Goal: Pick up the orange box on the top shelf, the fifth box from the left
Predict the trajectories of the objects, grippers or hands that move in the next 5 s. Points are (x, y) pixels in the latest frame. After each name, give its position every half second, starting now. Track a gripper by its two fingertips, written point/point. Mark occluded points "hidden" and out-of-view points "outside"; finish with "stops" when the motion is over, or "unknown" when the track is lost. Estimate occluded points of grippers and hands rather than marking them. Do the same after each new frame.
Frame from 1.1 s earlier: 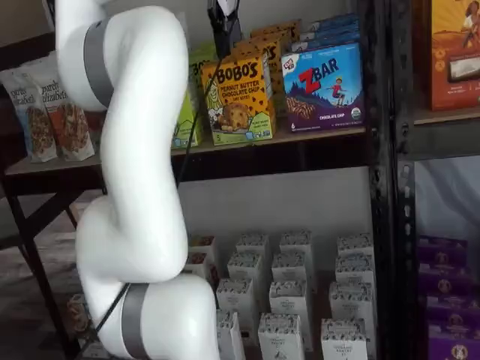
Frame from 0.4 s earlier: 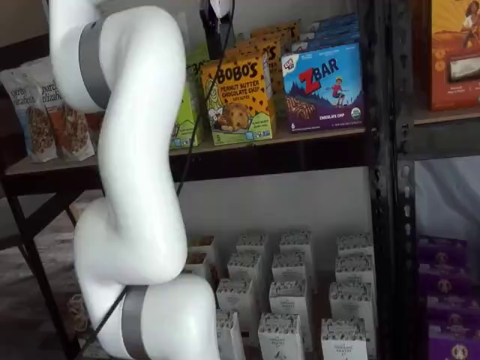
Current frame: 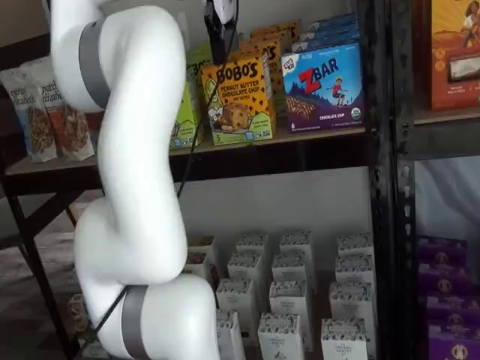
orange Bobo's peanut butter chocolate chip box: (239, 100) (239, 100) (239, 100) (239, 100) (239, 100) (238, 100) (237, 100) (237, 100) (235, 97) (231, 89) (216, 71)
gripper: (220, 65)/(234, 56) (227, 71)/(239, 62) (231, 79)/(243, 69) (229, 84)/(241, 73) (228, 87)/(238, 78) (229, 88)/(236, 80) (230, 88)/(235, 81) (230, 88)/(235, 81) (229, 85)/(234, 78) (225, 77)/(230, 70) (210, 58)/(216, 52)

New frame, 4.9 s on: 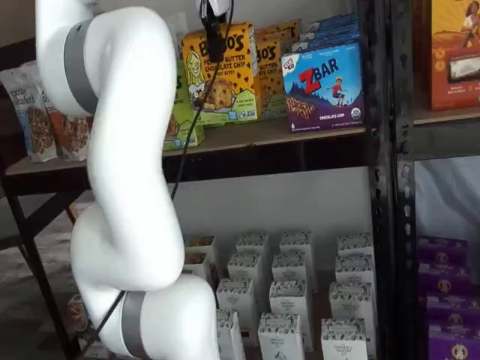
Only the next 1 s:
orange Bobo's peanut butter chocolate chip box: (221, 75) (193, 57) (165, 55)
gripper: (216, 61)/(222, 56) (185, 42)/(194, 37) (155, 39)/(165, 34)

